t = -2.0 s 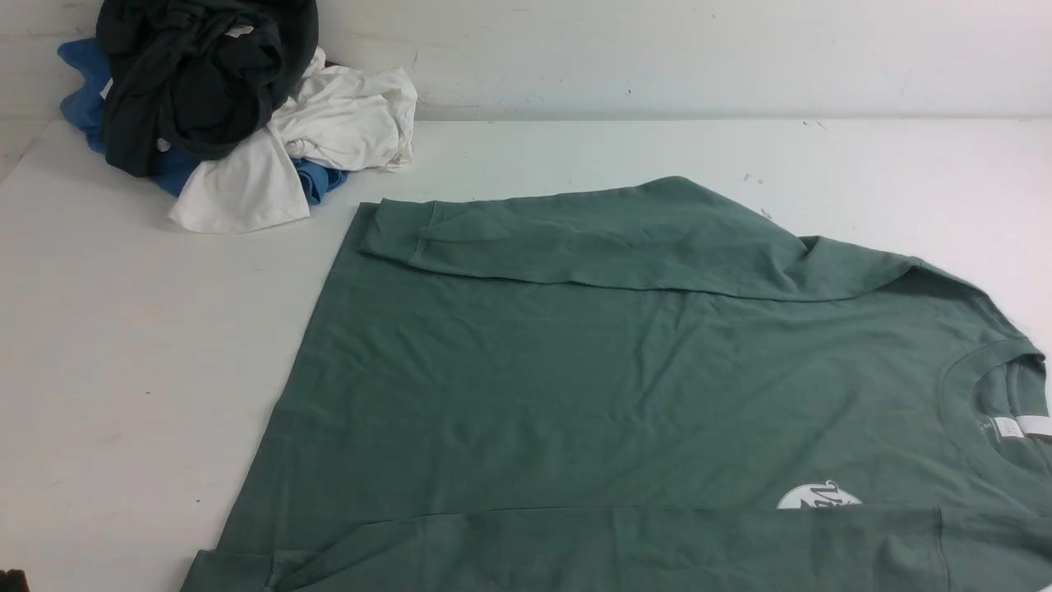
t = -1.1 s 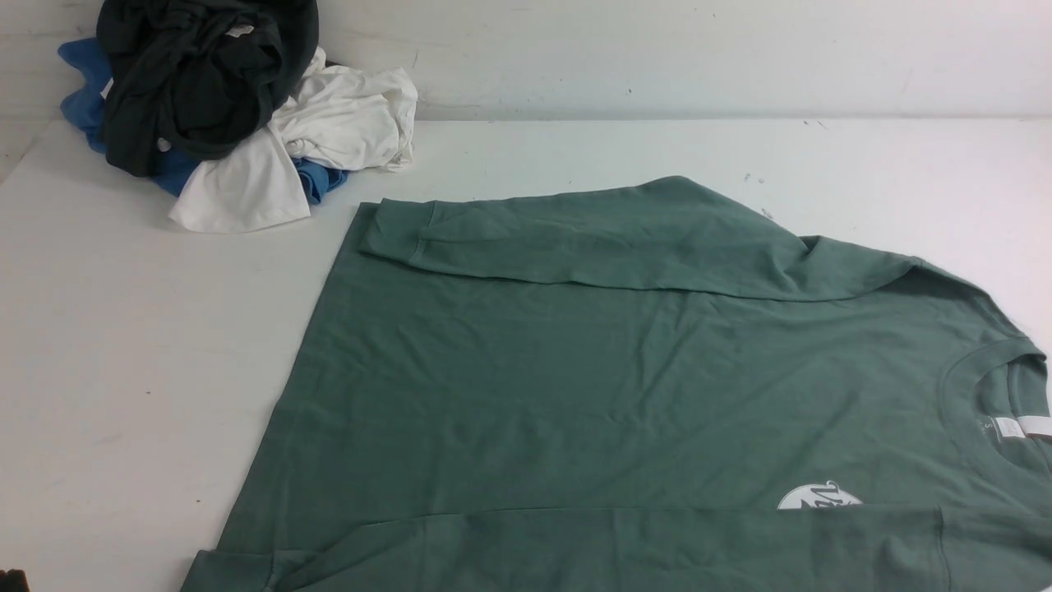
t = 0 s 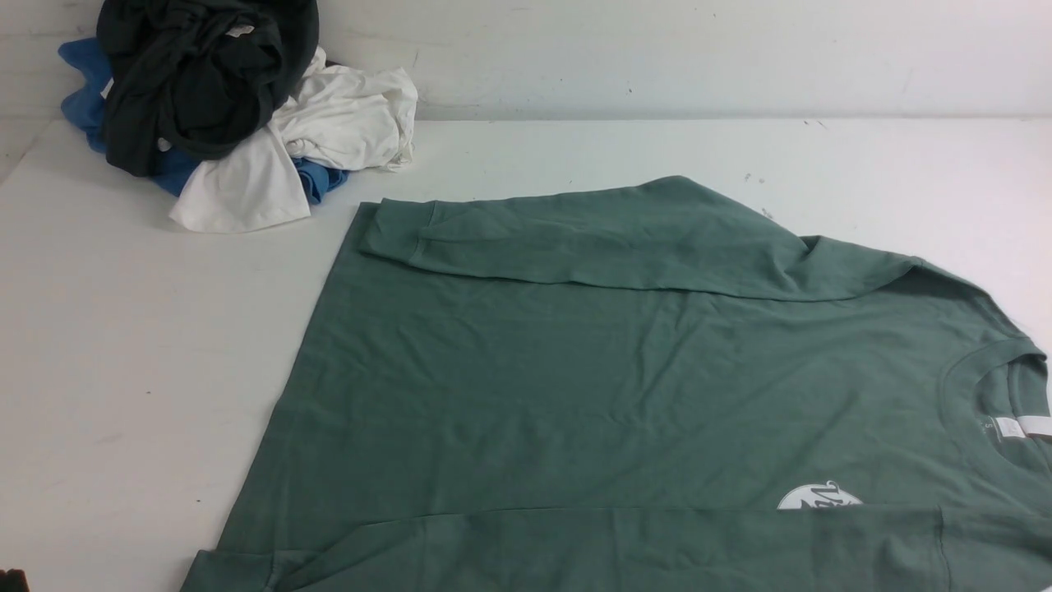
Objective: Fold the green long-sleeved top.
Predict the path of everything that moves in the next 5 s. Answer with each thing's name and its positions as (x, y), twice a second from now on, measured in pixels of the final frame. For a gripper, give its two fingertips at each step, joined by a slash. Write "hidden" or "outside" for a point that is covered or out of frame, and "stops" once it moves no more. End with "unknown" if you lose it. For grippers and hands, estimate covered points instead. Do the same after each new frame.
robot's left gripper: (18, 590)/(18, 590) (92, 565)/(92, 565) (106, 543)/(106, 543) (132, 450)/(132, 450) (118, 544)/(146, 552) (183, 562)/(236, 575) (203, 558)/(220, 562) (207, 520)/(217, 522) (243, 313)/(253, 316) (247, 276)/(256, 280) (294, 234)/(303, 238)
robot's right gripper: outside outside outside outside (947, 544)/(947, 544) (939, 518)/(939, 518) (938, 516)/(938, 516) (941, 493)/(941, 493) (915, 486)/(924, 483) (909, 485)/(956, 478) (916, 496)/(964, 489)

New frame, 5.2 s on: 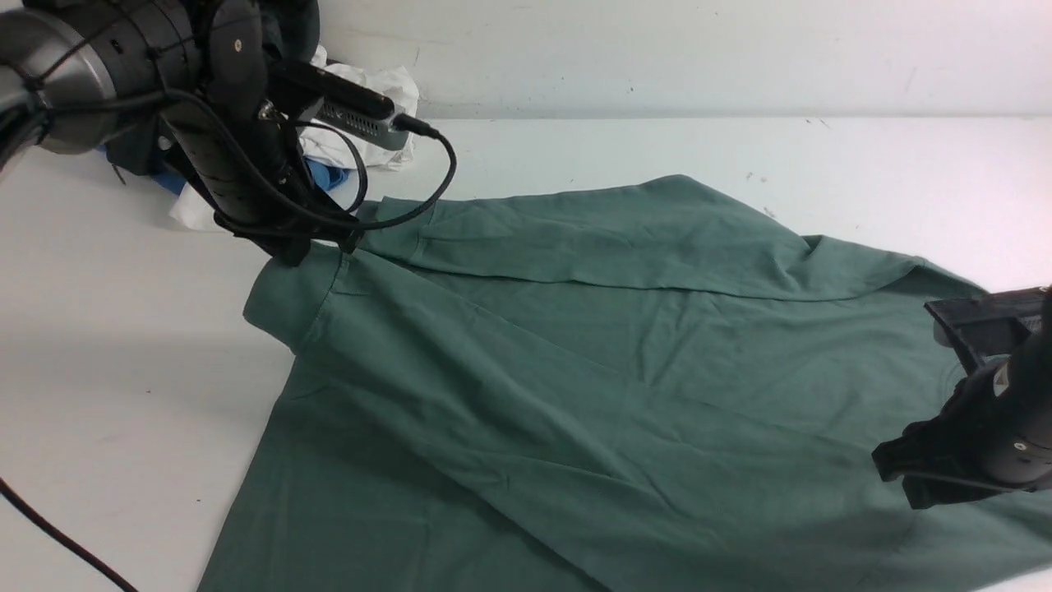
green long-sleeved top: (631, 413) (631, 413) (631, 413) (631, 413) (631, 412) (626, 410) (625, 419) (625, 422) (625, 423) (625, 423) (613, 431)
robot's left gripper: (293, 250)/(301, 253) (294, 267)/(326, 280) (360, 214)/(407, 222) (365, 228)/(410, 235) (388, 236)/(390, 236) (332, 143)/(333, 143) (272, 289)/(272, 289) (253, 407)/(257, 408) (237, 437)/(283, 475) outside outside
robot's right gripper: (917, 497)/(965, 490) (917, 465)/(966, 457) (890, 457)/(937, 451) (853, 455)/(897, 449) (851, 455)/(894, 449) (856, 445)/(900, 438) (902, 409)/(949, 398) (881, 419)/(926, 406) (845, 501)/(884, 473) (881, 524)/(916, 476) (881, 523)/(917, 477)

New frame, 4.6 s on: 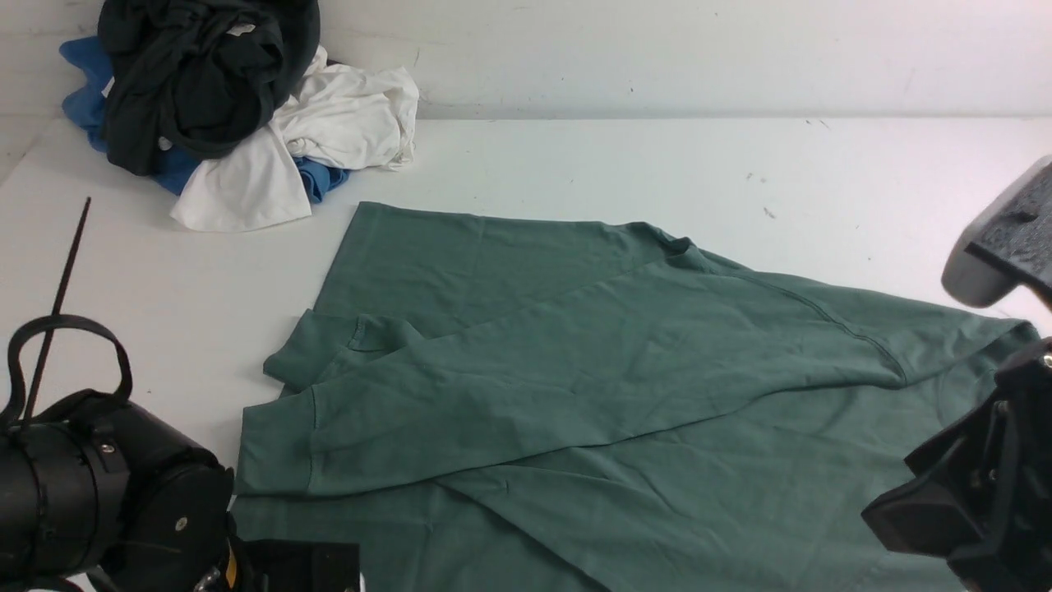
green long-sleeved top: (625, 423) (611, 433) (596, 443) (585, 451) (585, 451) (590, 455) (597, 457) (598, 457) (602, 455) (599, 423) (584, 365)
robot's left gripper: outside outside outside outside outside outside outside outside outside (205, 476)/(206, 479) (200, 247)/(201, 249)
robot's right gripper: (881, 523)/(917, 476) (882, 522)/(918, 476) (897, 514)/(928, 461) outside outside/(912, 553) outside/(920, 577) outside outside outside (948, 562)/(947, 558) (893, 356)/(893, 353)

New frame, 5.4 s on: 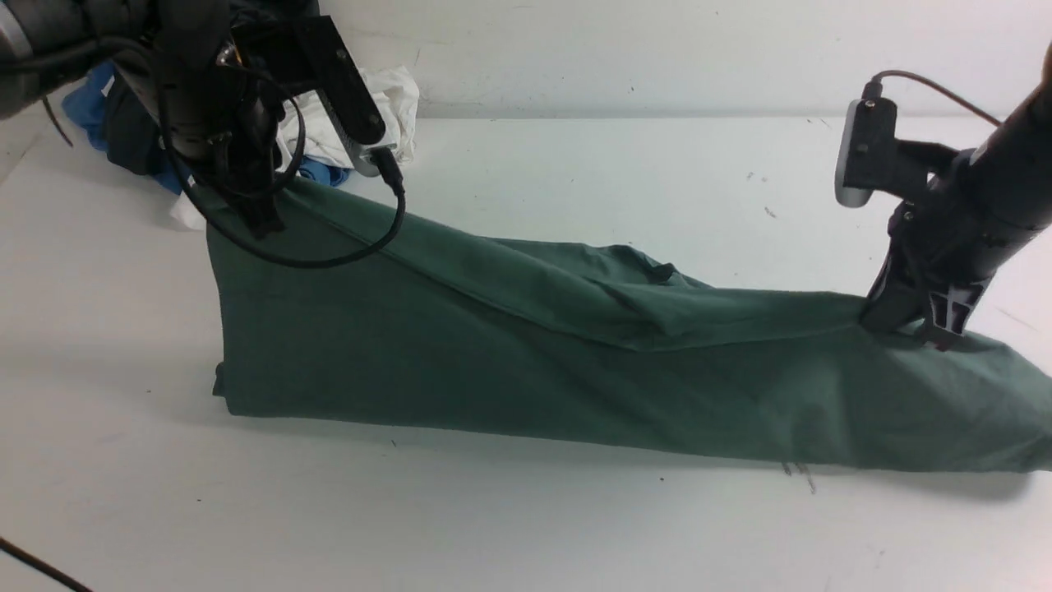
green long-sleeved top: (579, 352) (588, 343) (598, 334) (608, 326) (608, 323) (608, 321) (608, 318) (606, 313) (605, 307) (605, 325) (605, 343)
robot's left gripper: (255, 181)/(256, 184) (297, 207)/(298, 209) (312, 230)/(313, 232) (325, 233)/(327, 237) (289, 191)/(321, 216) (324, 222)/(331, 227) (327, 255)/(327, 255) (347, 319)/(347, 319) (347, 316)/(347, 316) (352, 294)/(352, 294) (349, 314)/(349, 314)
robot's right gripper: (870, 321)/(870, 318) (861, 327)/(862, 325) (849, 304)/(850, 302) (840, 312)/(842, 309) (841, 288)/(866, 269) (686, 297)/(688, 295) (631, 305)/(631, 305) (651, 212)/(651, 212) (710, 156)/(710, 156) (753, 283)/(753, 283) (767, 351)/(767, 351)

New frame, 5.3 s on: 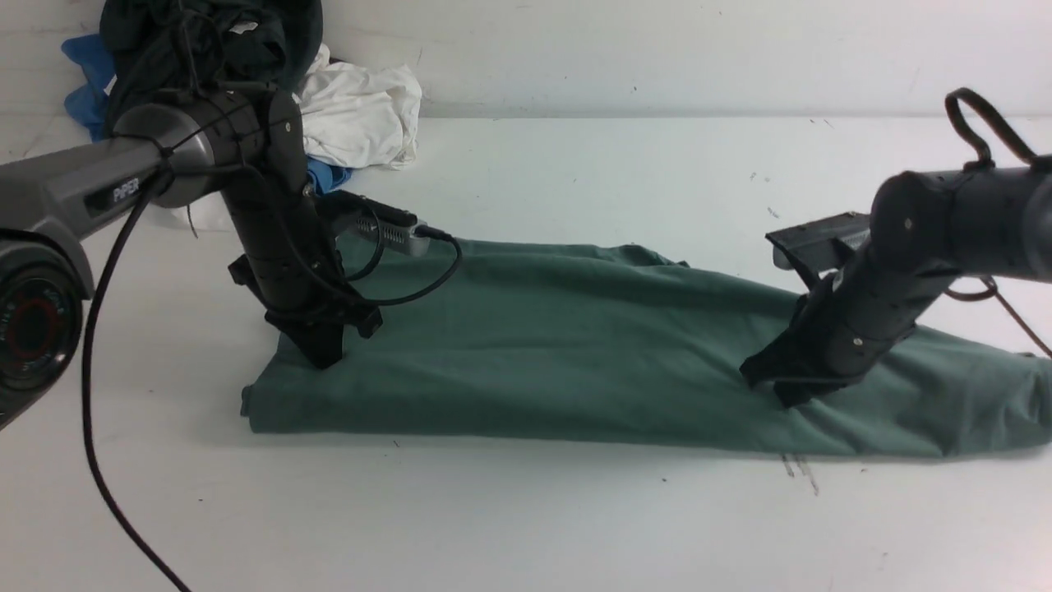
green long-sleeved top: (605, 354) (605, 403) (605, 449) (620, 449) (639, 450) (690, 449) (699, 403) (608, 437) (598, 449) stops
robot's left gripper: (330, 369)/(330, 369) (282, 446)/(282, 446) (278, 296)/(278, 296) (313, 374)/(313, 374) (322, 412)/(322, 412) (317, 386)/(317, 386) (296, 335)/(296, 335) (270, 383)/(270, 383) (270, 441)/(270, 441) (251, 398)/(251, 398) (475, 377)/(475, 377)
robot's right gripper: (791, 406)/(791, 406) (845, 448)/(845, 448) outside outside (1050, 496)/outside outside (903, 162)/(906, 160) (552, 300)/(554, 298) (462, 395)/(465, 393) (415, 355)/(467, 328) (729, 369)/(731, 368)

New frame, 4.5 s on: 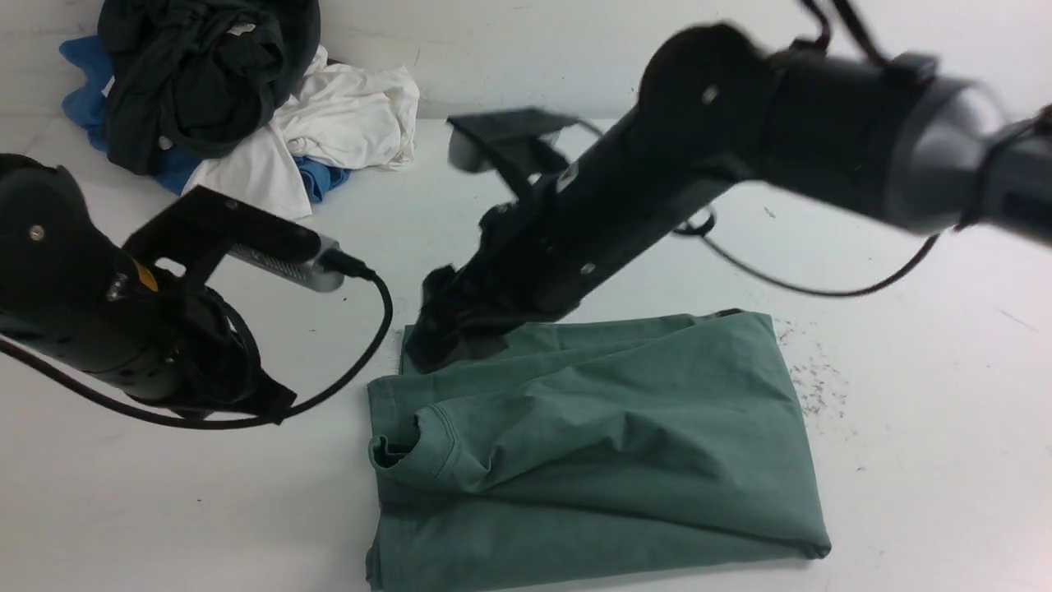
green long-sleeved top: (598, 451) (598, 451) (592, 451) (594, 421) (595, 409) stops
robot's left gripper: (251, 398)/(251, 398) (475, 377)/(475, 377) (440, 487)/(440, 487) (460, 384)/(460, 384) (286, 311)/(286, 312) outside outside stops
robot's right gripper: (415, 355)/(467, 328) (729, 369)/(731, 368) (717, 483)/(717, 483) (730, 379)/(730, 379) (856, 166)/(856, 166) outside outside outside outside outside outside

